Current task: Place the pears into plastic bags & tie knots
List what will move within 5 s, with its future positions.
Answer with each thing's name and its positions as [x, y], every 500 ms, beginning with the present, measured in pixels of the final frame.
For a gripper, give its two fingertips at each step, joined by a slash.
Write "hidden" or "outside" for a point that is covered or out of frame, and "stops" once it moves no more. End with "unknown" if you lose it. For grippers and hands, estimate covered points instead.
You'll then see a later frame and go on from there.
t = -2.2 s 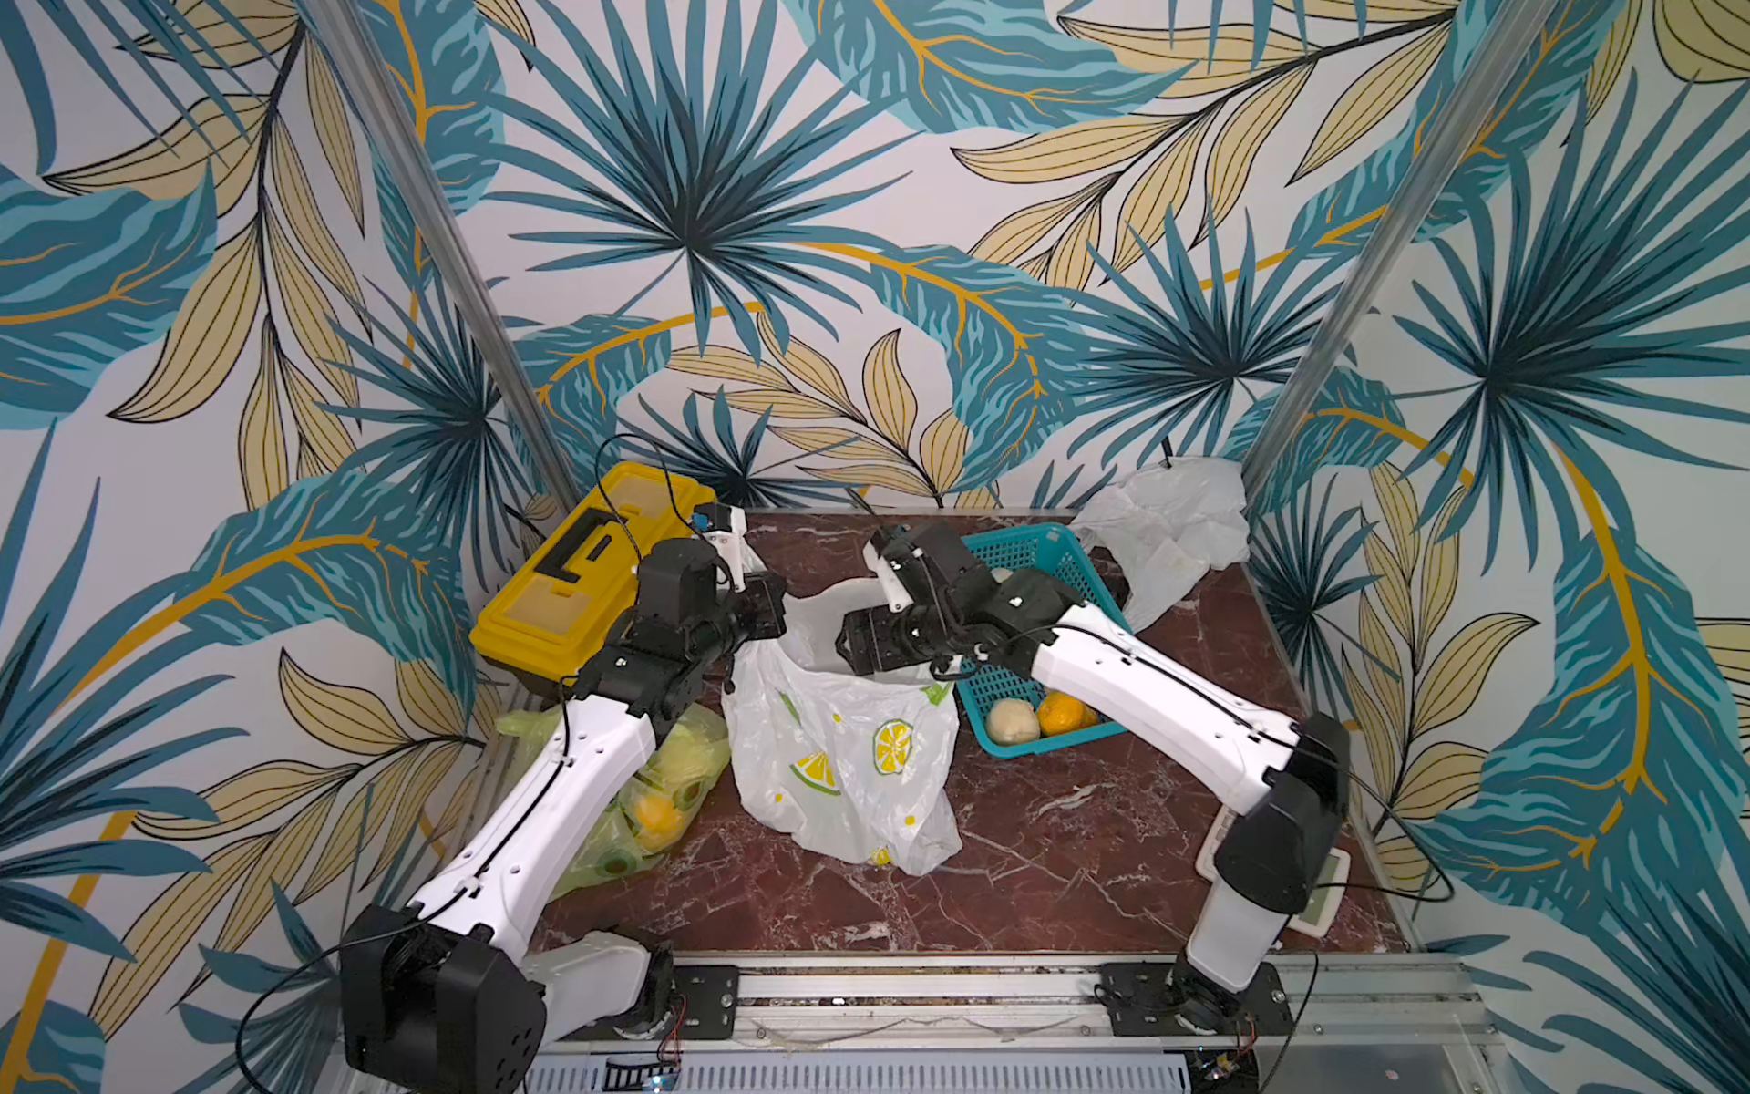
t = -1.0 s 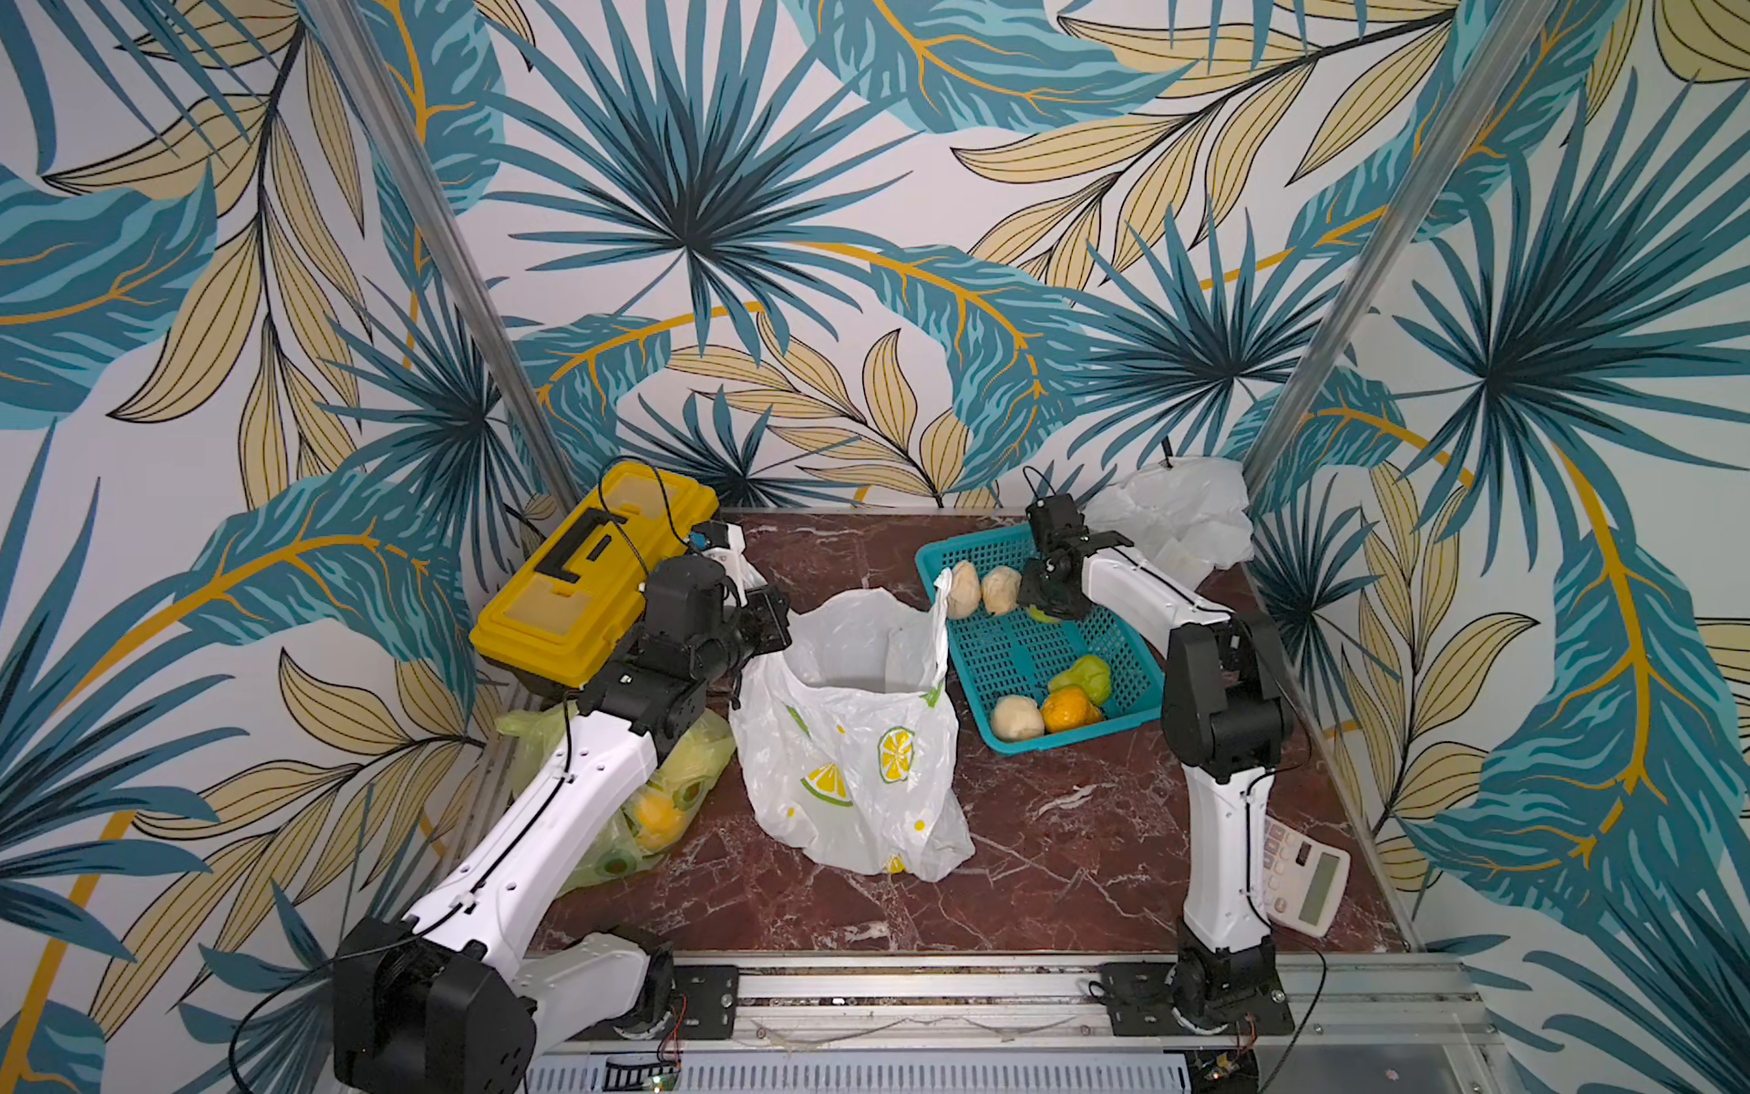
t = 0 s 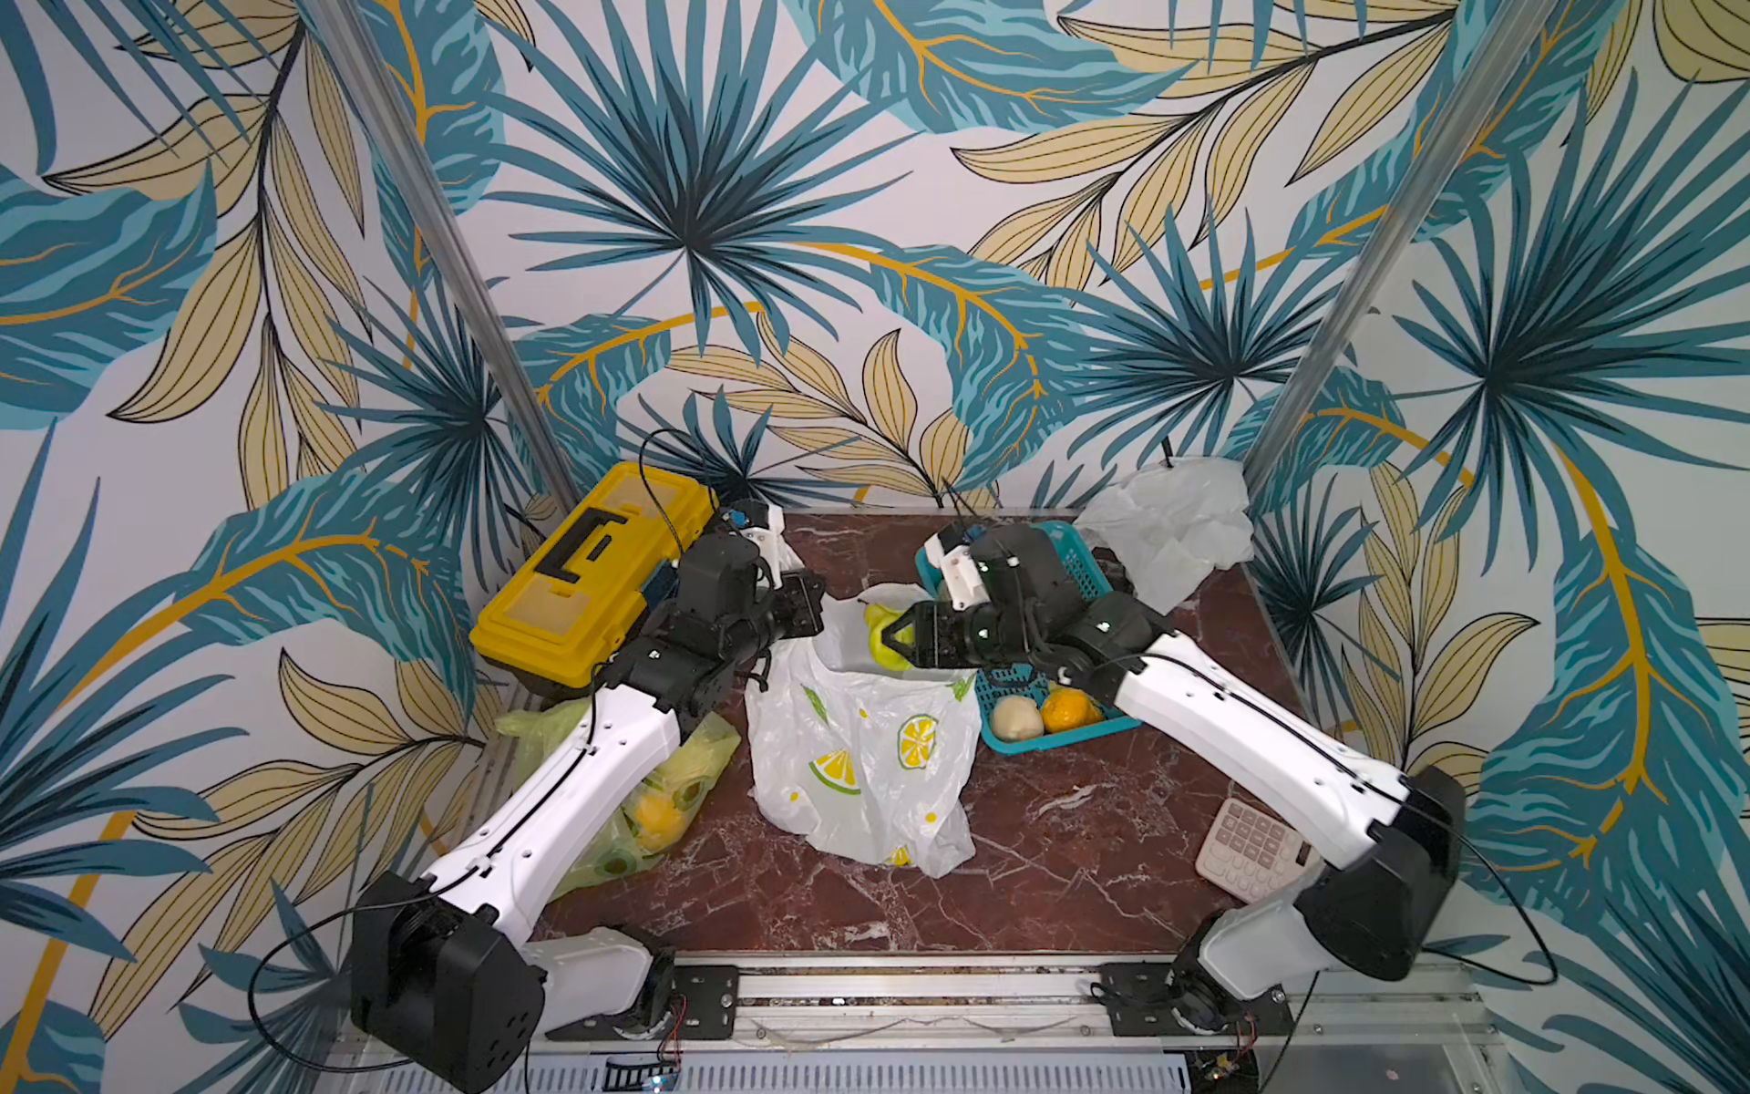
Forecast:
pale beige pear: [1014, 719] [1014, 719] [1014, 719] [1014, 706] [1017, 681] [993, 607] hidden hidden [880, 676] [880, 676] hidden
robot's left gripper: [823, 581]/[824, 581] [817, 579]/[818, 579] [790, 583]/[791, 583] [790, 581]/[791, 581] [794, 583]/[795, 583] [813, 578]/[814, 578] [825, 574]/[826, 574] [852, 590]/[858, 593] [862, 600]/[866, 604] [866, 603]/[872, 609] [818, 584]/[844, 632]
robot's right gripper: [886, 636]/[917, 636] [866, 654]/[911, 653] [1024, 597]/[1073, 607] [1007, 708]/[1053, 714] [1013, 674]/[1034, 677] [997, 609]/[1017, 611] [870, 640]/[908, 643] [876, 567]/[915, 560] [825, 573]/[856, 563] [812, 577]/[819, 573] [800, 554]/[801, 554]

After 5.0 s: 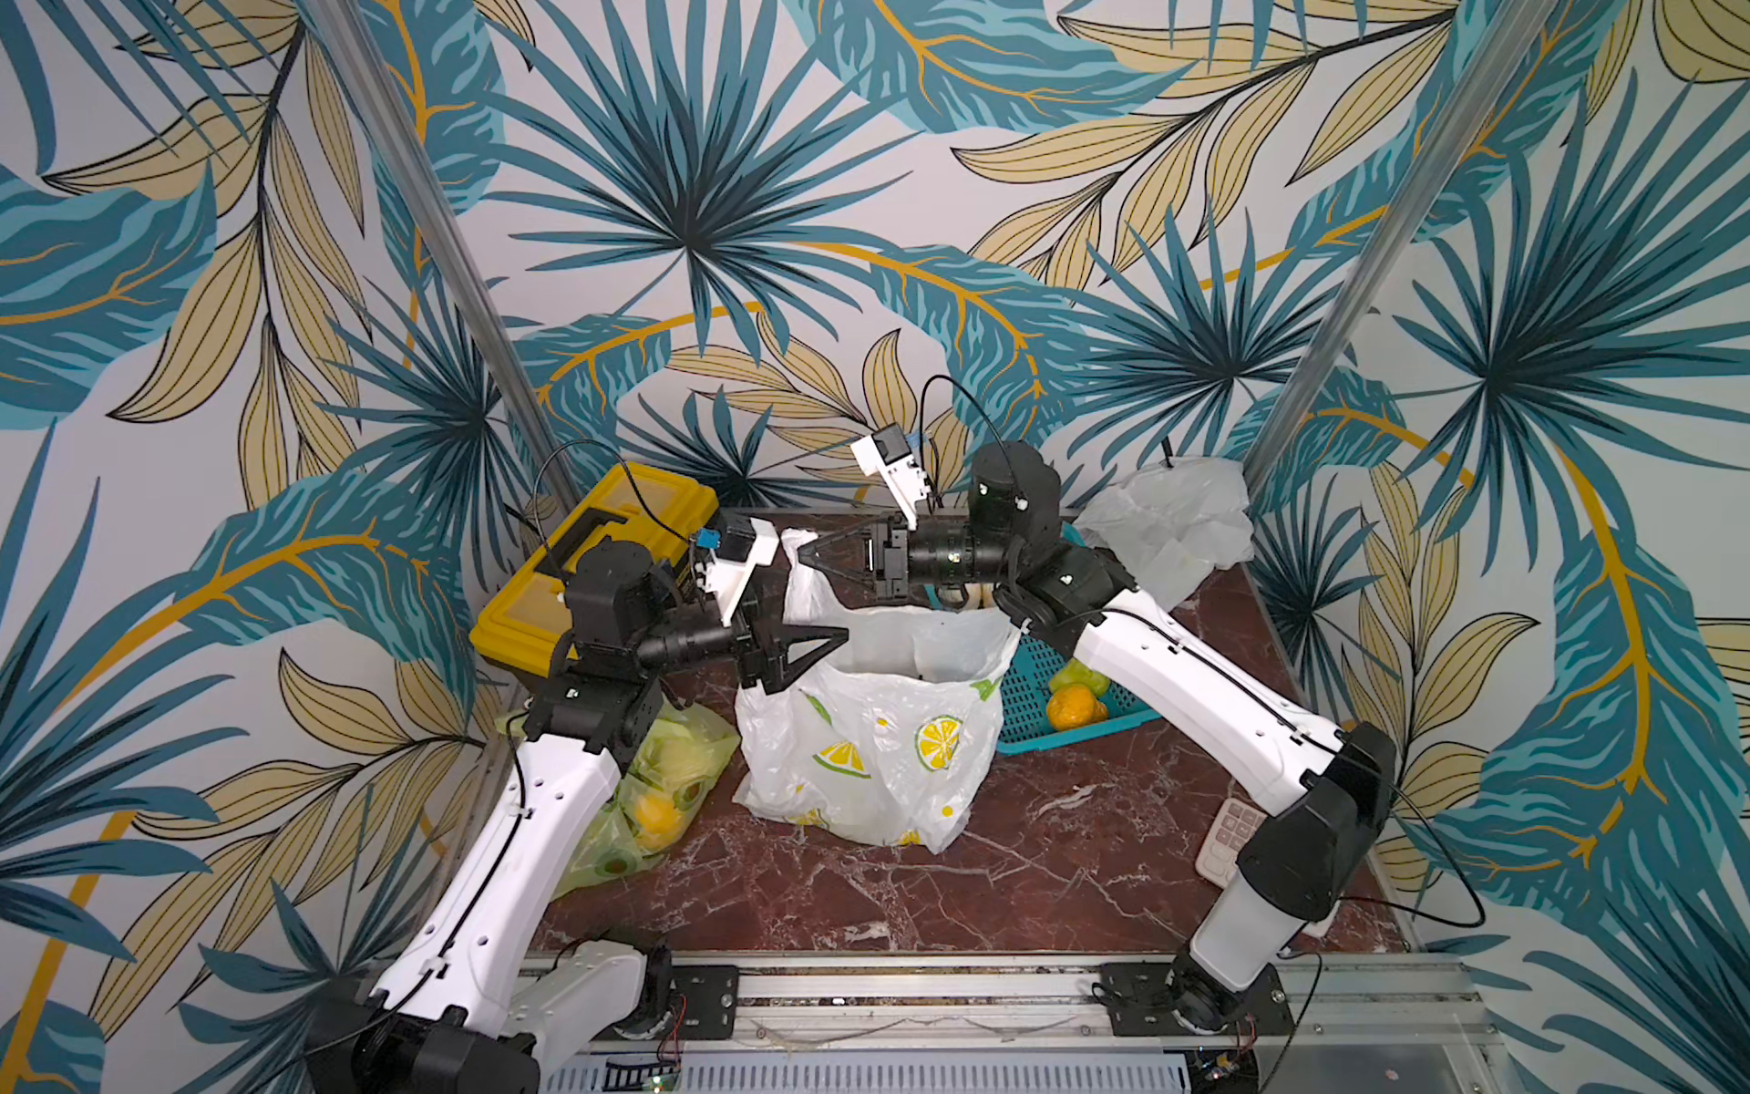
white lemon-print plastic bag: [867, 717] [864, 711] [856, 697] [850, 692] [846, 696] [843, 695] [875, 730] [890, 754] stops
robot's left gripper: [820, 583]/[845, 632] [842, 598]/[851, 629] [824, 584]/[825, 585] [807, 573]/[808, 573] [804, 582]/[804, 582] [787, 592]/[788, 592] [873, 647]/[874, 647] [891, 663]/[899, 669] [887, 649]/[894, 663] stops
robot's right gripper: [800, 554]/[800, 554] [793, 543]/[793, 543] [833, 519]/[840, 521] [965, 604]/[1014, 603] [912, 579]/[949, 580] [919, 572]/[919, 572] [933, 633]/[934, 633] [906, 658]/[907, 657] [902, 677]/[903, 676] stops

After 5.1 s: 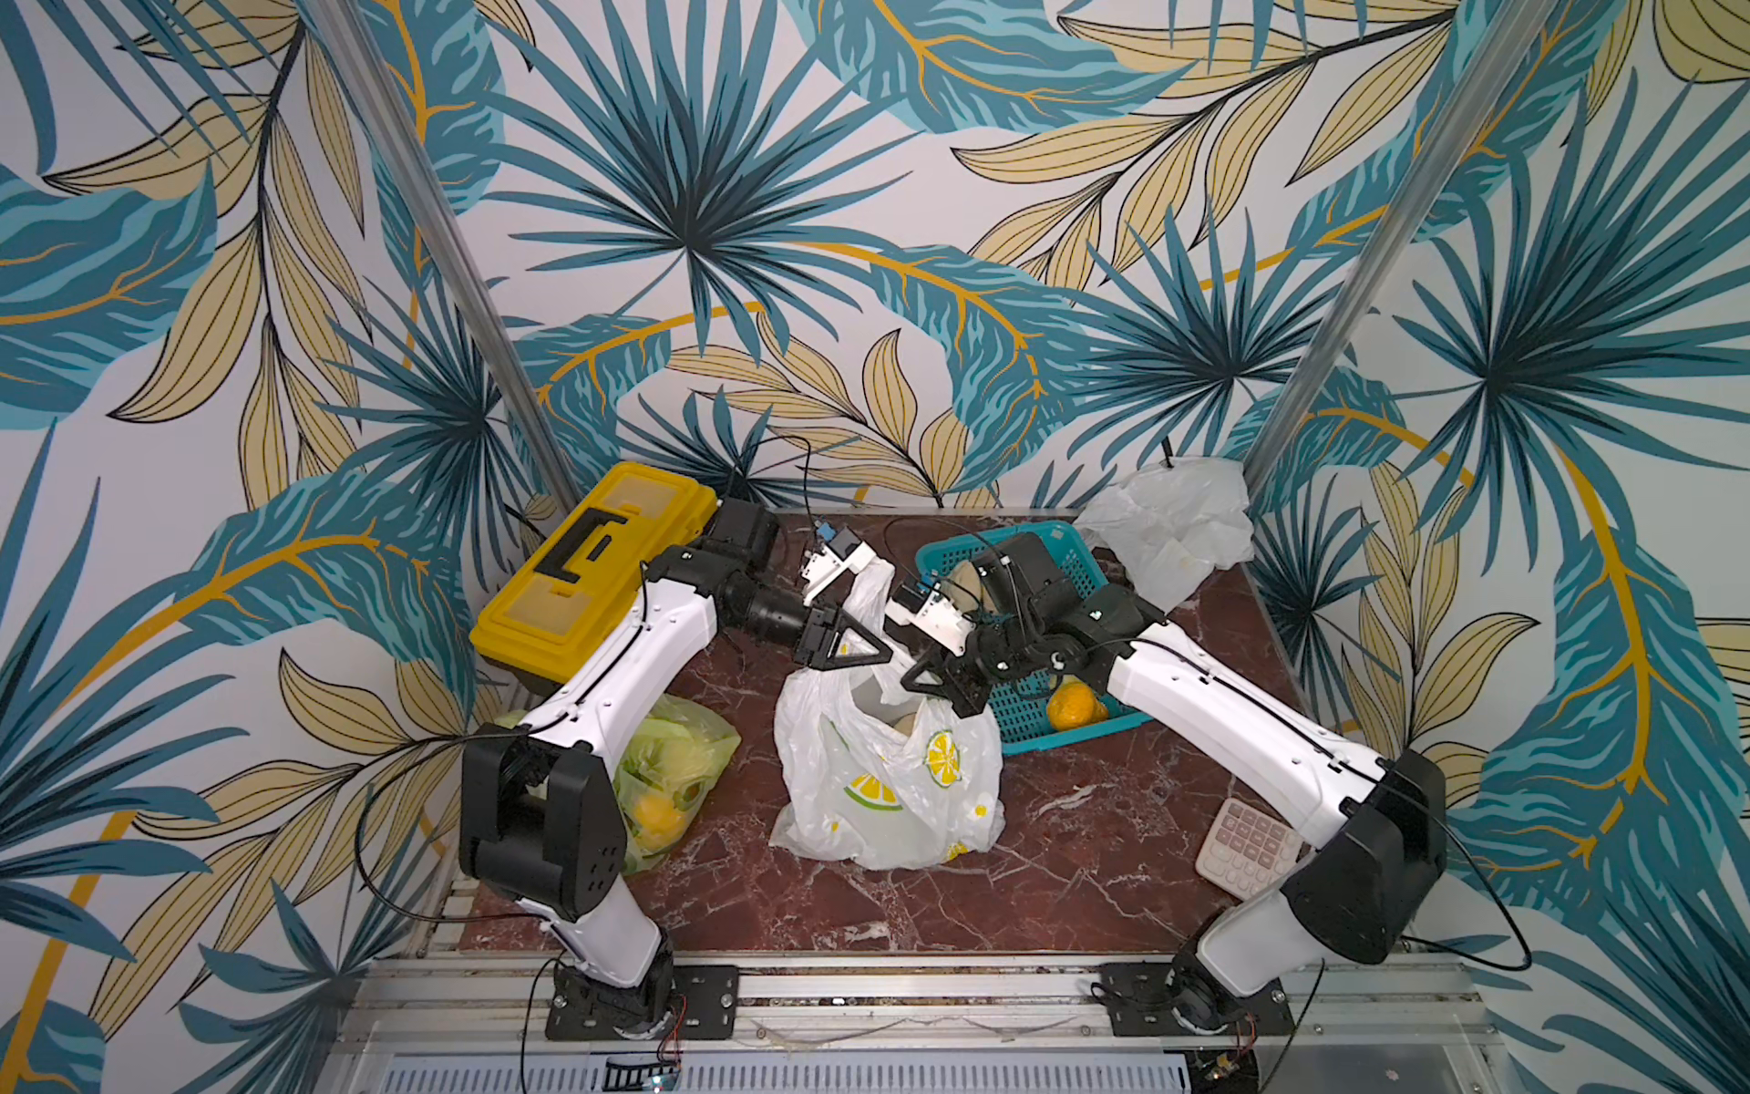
robot's right gripper: [904, 685]/[904, 685] [898, 674]/[899, 673] [895, 661]/[911, 641] [865, 585]/[892, 583] [874, 564]/[877, 564] [892, 559]/[893, 559] [891, 621]/[891, 621] [863, 689]/[863, 689] [861, 689]/[862, 689] [881, 683]/[895, 668] [898, 671]/[925, 646]

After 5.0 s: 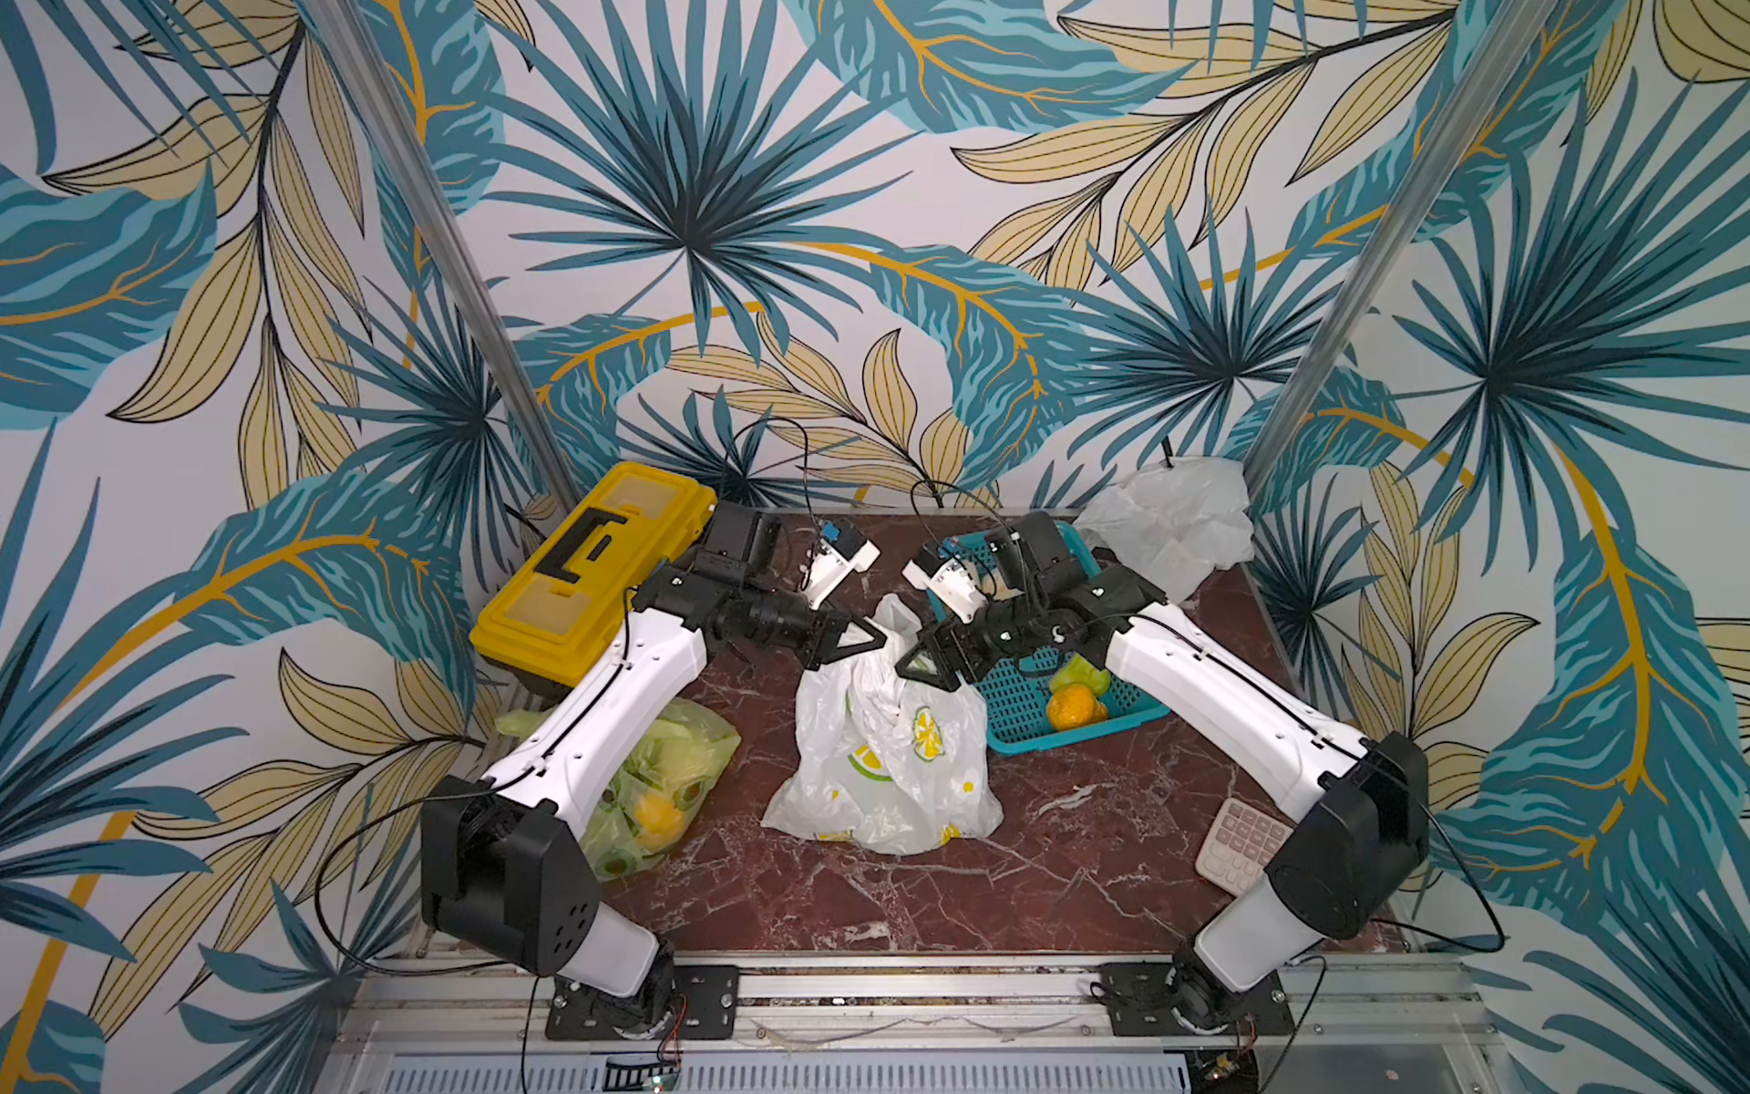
white lemon-print plastic bag: [886, 744] [883, 741] [874, 723] [863, 704] [846, 686] [841, 685] [847, 679] [847, 686] [854, 695] stops
robot's left gripper: [884, 640]/[884, 640] [884, 641]/[885, 642] [859, 645]/[872, 657] [880, 666]/[892, 685] [791, 592]/[815, 608] [847, 629]/[851, 631] [819, 631]/[830, 635] [809, 609]/[849, 638] [848, 643]/[853, 647] [855, 648]/[855, 648] [855, 651]/[872, 661]
robot's right gripper: [898, 671]/[925, 646] [876, 679]/[898, 659] [881, 652]/[881, 652] [851, 581]/[851, 581] [833, 595]/[834, 594] [838, 580]/[841, 577] [834, 579]/[837, 575] [826, 600]/[828, 596] [840, 584]/[842, 582] [844, 568]/[847, 565] [831, 572]/[835, 569]

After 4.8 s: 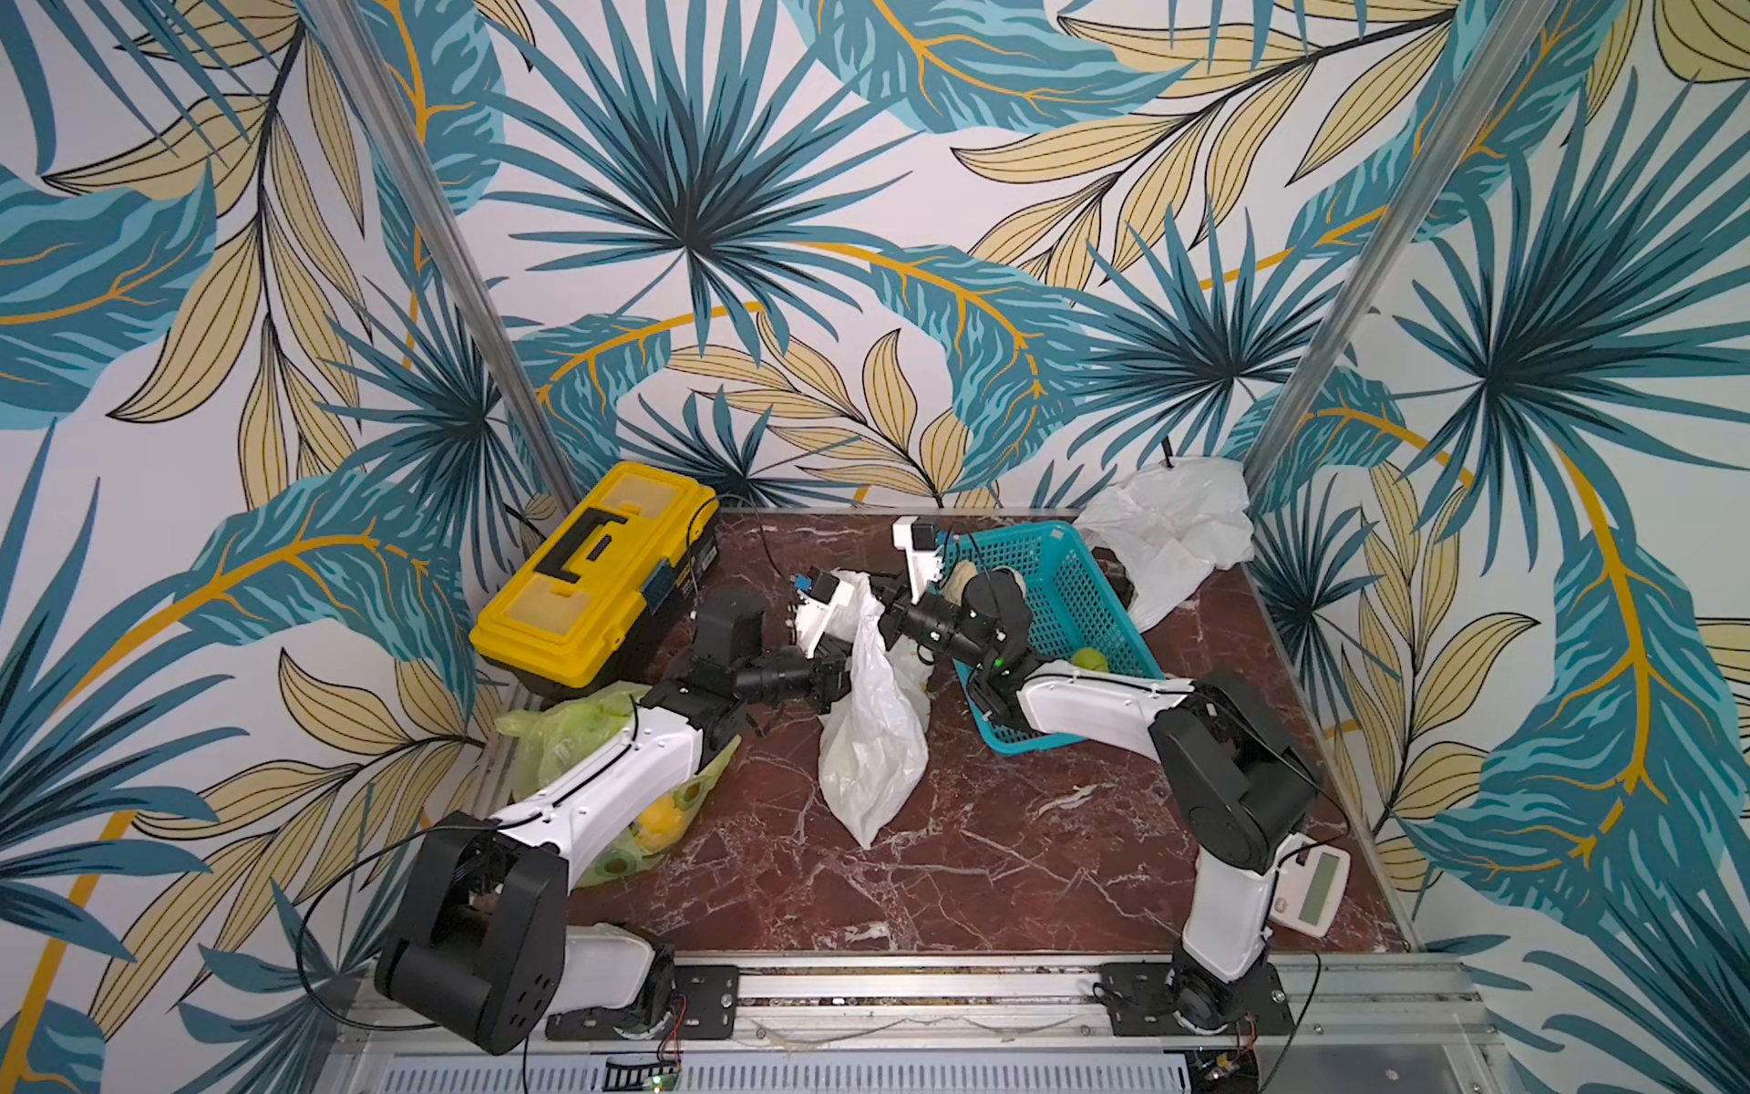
robot's left gripper: [886, 661]/[887, 662] [807, 656]/[831, 667] [817, 543]/[834, 554] [832, 602]/[847, 611] [830, 598]/[846, 608] [816, 591]/[828, 600] [820, 589]/[834, 598] [825, 586]/[830, 589] stops
robot's right gripper: [832, 576]/[836, 573] [836, 572]/[837, 569] [836, 583]/[837, 580] [834, 580]/[835, 578] [830, 585]/[831, 583] [830, 589]/[830, 589] [826, 595]/[826, 594] [824, 595]/[824, 594] [849, 610]/[855, 604] [884, 651]/[898, 651] [857, 643]/[867, 643]

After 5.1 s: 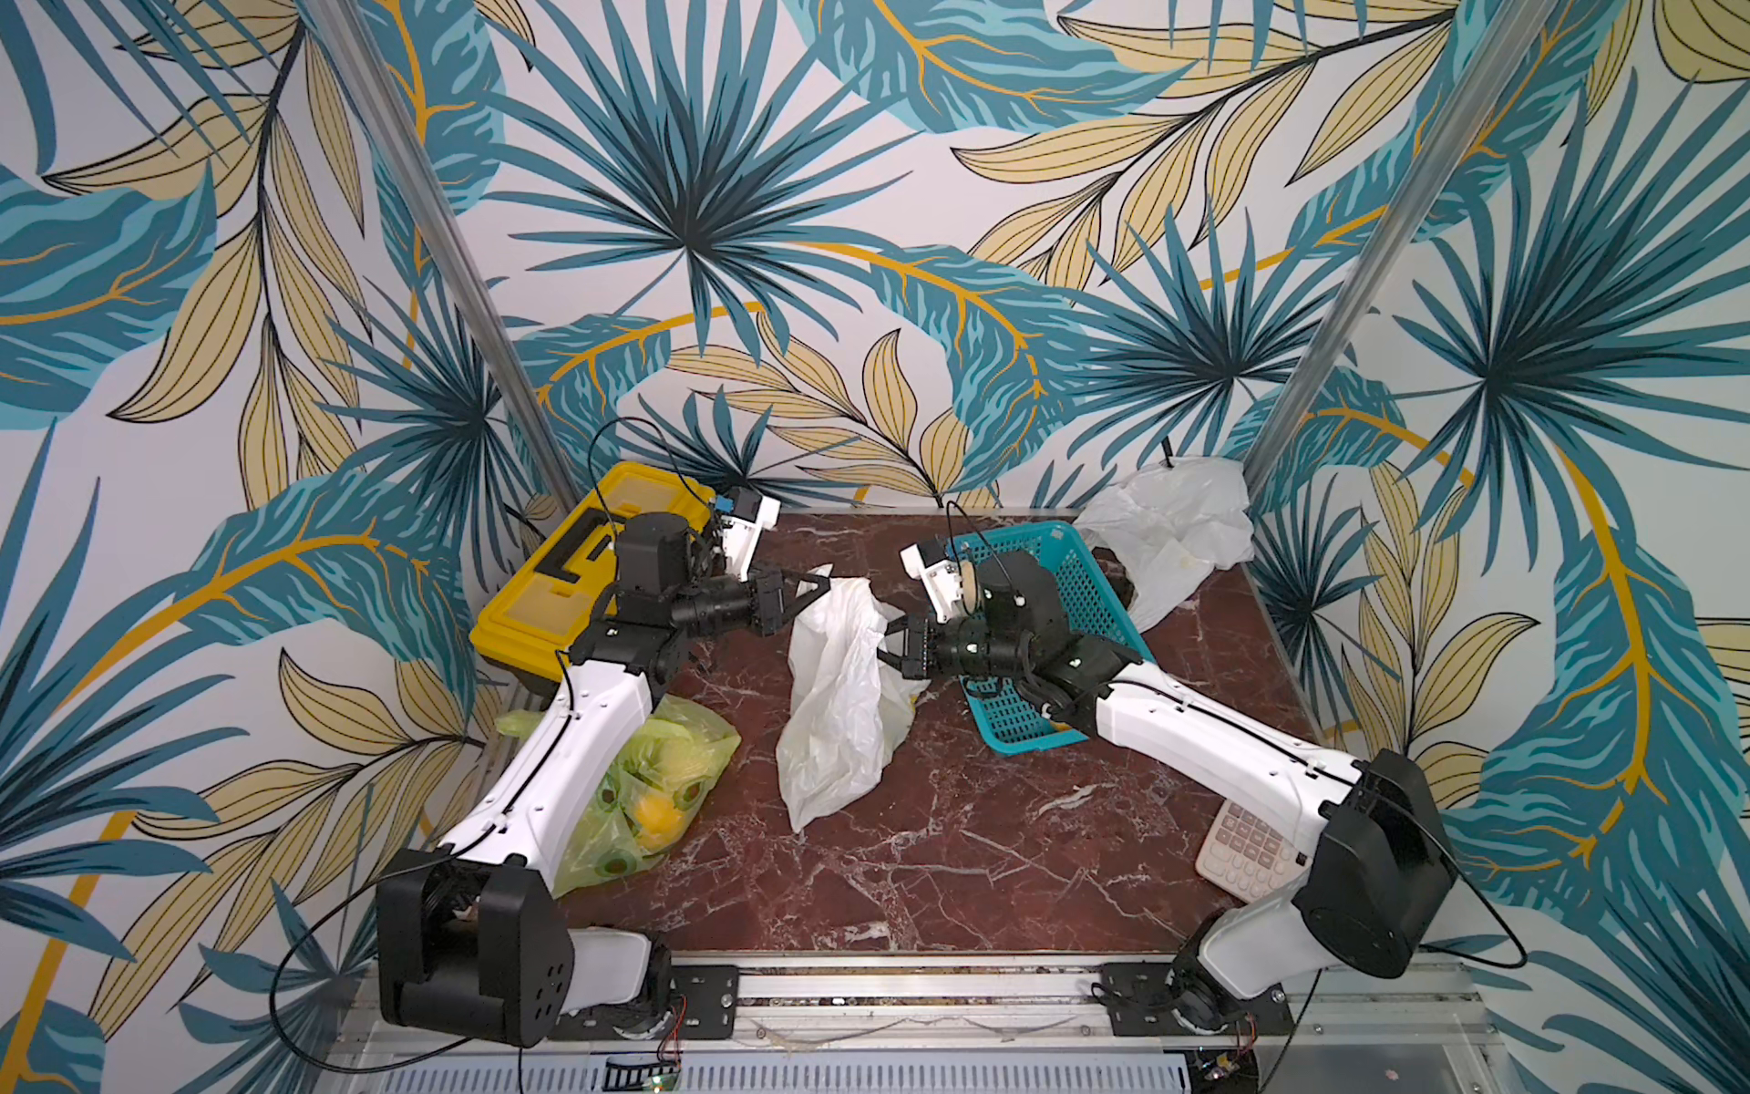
robot's left gripper: [826, 582]/[827, 582] [803, 607]/[803, 607] [797, 595]/[798, 595] [813, 594]/[813, 594] [825, 596]/[825, 596] [782, 590]/[796, 592] [783, 608]/[796, 609] [816, 625]/[827, 627] [779, 629]/[796, 635] [840, 658]/[845, 661] [863, 672]/[865, 673]
robot's right gripper: [860, 642]/[861, 642] [881, 661]/[881, 660] [883, 675]/[902, 675] [871, 621]/[902, 636] [819, 609]/[839, 628] [811, 610]/[811, 610] [810, 611]/[810, 611] [809, 603]/[808, 603] [826, 604]/[824, 606] [825, 603]/[824, 607] [813, 593]/[814, 598]

